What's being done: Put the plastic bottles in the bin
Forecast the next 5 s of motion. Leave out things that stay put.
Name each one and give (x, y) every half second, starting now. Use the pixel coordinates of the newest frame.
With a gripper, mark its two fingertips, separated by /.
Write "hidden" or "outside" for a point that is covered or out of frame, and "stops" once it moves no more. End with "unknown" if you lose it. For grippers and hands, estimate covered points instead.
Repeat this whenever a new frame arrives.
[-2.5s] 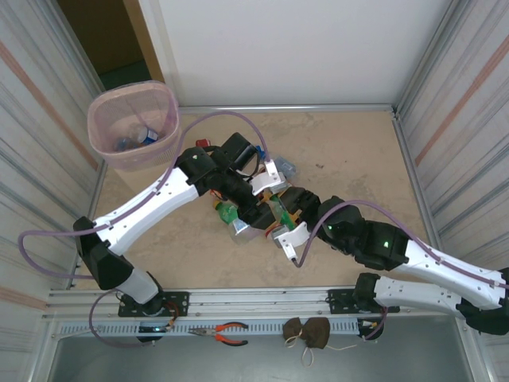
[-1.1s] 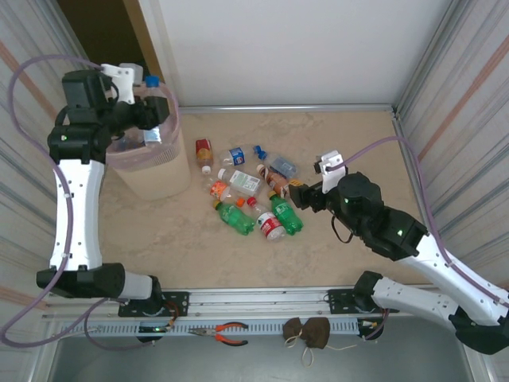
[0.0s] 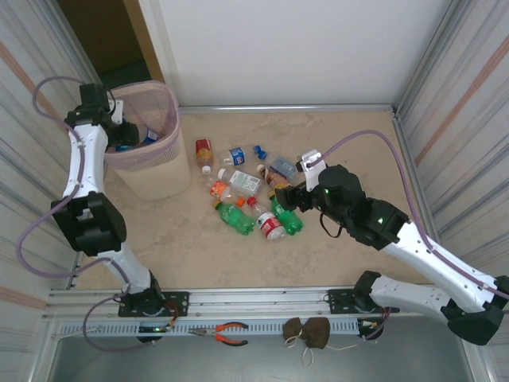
green soda bottle with yellow cap: (285, 213) (285, 213) (285, 213) (285, 213) (285, 213) (285, 213) (285, 213) (285, 213) (287, 213) (293, 205) (290, 196)
robot's left gripper: (116, 139)/(133, 138) (126, 151)/(143, 148) (126, 147)/(147, 143) (128, 129)/(147, 124) (152, 130)/(167, 127) (163, 140)/(175, 136) (172, 141)/(184, 138) (177, 140)/(189, 138) (178, 138)/(190, 137) (195, 133)/(205, 137) (223, 142)/(232, 153)
robot's right gripper: (279, 185)/(305, 170) (279, 185)/(303, 171) (284, 180)/(309, 167) (286, 179)/(310, 173) (281, 190)/(300, 186) (272, 189)/(284, 185) (266, 195)/(275, 190) (266, 198)/(276, 192) (269, 199)/(277, 194) (274, 187)/(281, 183) (275, 167)/(284, 164)

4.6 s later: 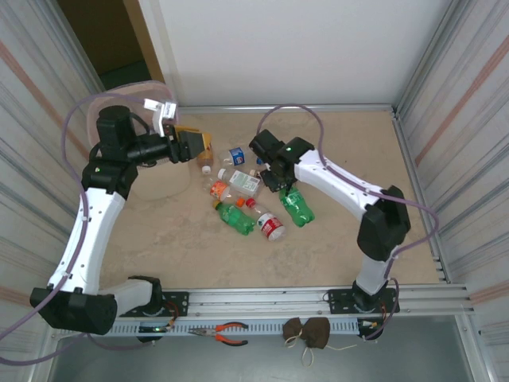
green soda bottle with yellow cap: (295, 203) (289, 194) (282, 182) (279, 179) (279, 178) (266, 168) (234, 142) (187, 111) (148, 98) (154, 119) (157, 132)
robot's left gripper: (200, 132)/(210, 138) (230, 146)/(239, 159) (261, 158)/(266, 175) (276, 165)/(282, 181) (278, 167)/(284, 182) (278, 168)/(283, 180) (256, 151)/(263, 160) (172, 102)/(184, 104) (144, 98)/(155, 94) (152, 124)/(163, 120) (162, 151)/(173, 146)
robot's right gripper: (275, 183)/(283, 179) (275, 162)/(284, 159) (273, 143)/(281, 141) (273, 140)/(281, 137) (270, 141)/(279, 139) (268, 142)/(279, 139) (275, 139)/(295, 133) (285, 140)/(306, 135) stops

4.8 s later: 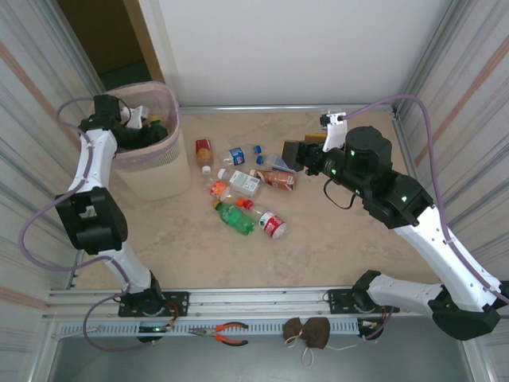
clear bottle with blue cap and pale blue label: (279, 164) (279, 164) (279, 164) (279, 164) (279, 164) (280, 164) (283, 164) (309, 162) (313, 161) (313, 158) (315, 150)
robot's left gripper: (160, 144)/(170, 139) (162, 153)/(176, 148) (158, 142)/(175, 137) (148, 133)/(166, 129) (147, 131)/(165, 128) (148, 129)/(165, 126) (148, 130)/(165, 127) (150, 131)/(166, 128) (150, 131)/(166, 128) (150, 132)/(166, 128) (164, 128)/(180, 129)
robot's right gripper: (285, 142)/(306, 137) (283, 142)/(304, 138) (286, 142)/(307, 138) (291, 146)/(311, 142) (277, 153)/(292, 143) (267, 159)/(281, 148) (270, 165)/(282, 155) (298, 159)/(314, 156) (302, 155)/(319, 153) (304, 156)/(317, 155) (306, 149)/(319, 148)

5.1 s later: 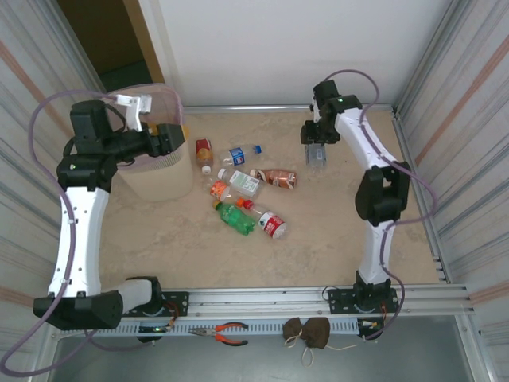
clear bottle with blue cap and pale blue label: (315, 148) (304, 137) (285, 139) (272, 149) (270, 151) (269, 152) (268, 153) (245, 129) (173, 105) (153, 112) (149, 126)
robot's left gripper: (172, 128)/(187, 130) (230, 132)/(240, 144) (262, 136)/(266, 156) (278, 152)/(274, 175) (279, 158)/(274, 181) (278, 158)/(272, 180) (275, 160)/(271, 179) (251, 134)/(257, 150) (166, 112)/(182, 116) (138, 129)/(153, 127) (143, 146)/(159, 143)
robot's right gripper: (306, 141)/(320, 141) (296, 127)/(310, 127) (280, 132)/(290, 121) (267, 142)/(275, 127) (266, 148)/(272, 129) (266, 149)/(271, 129) (266, 152)/(275, 126) (304, 146)/(322, 122) (301, 143)/(322, 123) (297, 144)/(317, 125) (297, 143)/(318, 125)

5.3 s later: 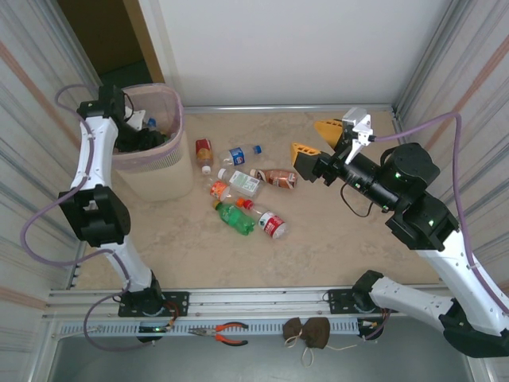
clear bottle with red cap and red label: (267, 220) (267, 220) (267, 220) (267, 220) (267, 220) (267, 220) (268, 217) (271, 215) (273, 205) (273, 187) (271, 161)
robot's left gripper: (144, 153)/(162, 150) (139, 147)/(162, 143) (138, 140)/(159, 136) (139, 126)/(160, 124) (150, 132)/(168, 129) (154, 133)/(170, 130) (154, 132)/(170, 130) (154, 133)/(170, 130) (155, 130)/(171, 128) (168, 124)/(182, 127) (214, 135)/(225, 149)
robot's right gripper: (295, 143)/(316, 125) (294, 143)/(315, 125) (294, 143)/(315, 125) (272, 149)/(293, 136) (263, 179)/(281, 168) (261, 213)/(277, 203) (255, 215)/(269, 207) (256, 215)/(271, 207) (258, 211)/(272, 203) (255, 185)/(270, 178) (255, 150)/(270, 145)

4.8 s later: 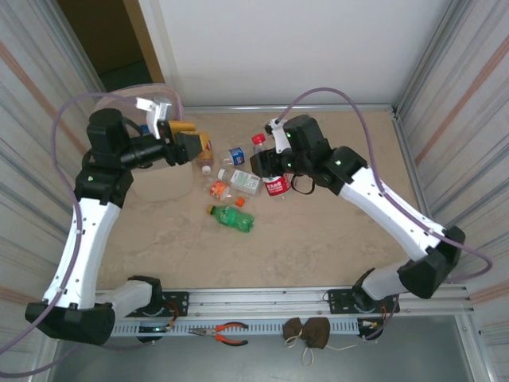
clear bottle with red cap and red label: (271, 168) (271, 150) (268, 148) (266, 146) (252, 136) (223, 113) (194, 90) (150, 94) (149, 111) (154, 111) (155, 112)
robot's left gripper: (195, 127)/(207, 137) (236, 145)/(244, 165) (257, 151)/(261, 174) (268, 151)/(269, 173) (268, 153)/(269, 169) (262, 146)/(266, 161) (204, 104)/(218, 107) (161, 108)/(171, 97) (149, 117)/(149, 100) (159, 122)/(156, 104) (157, 122)/(152, 97)
robot's right gripper: (254, 161)/(269, 155) (256, 138)/(271, 132) (254, 132)/(265, 124) (251, 134)/(261, 126) (251, 135)/(262, 126) (267, 137)/(283, 124) (296, 137)/(316, 125) (299, 138)/(319, 127) (301, 141)/(321, 131) (305, 139)/(326, 131) (306, 138)/(327, 130)

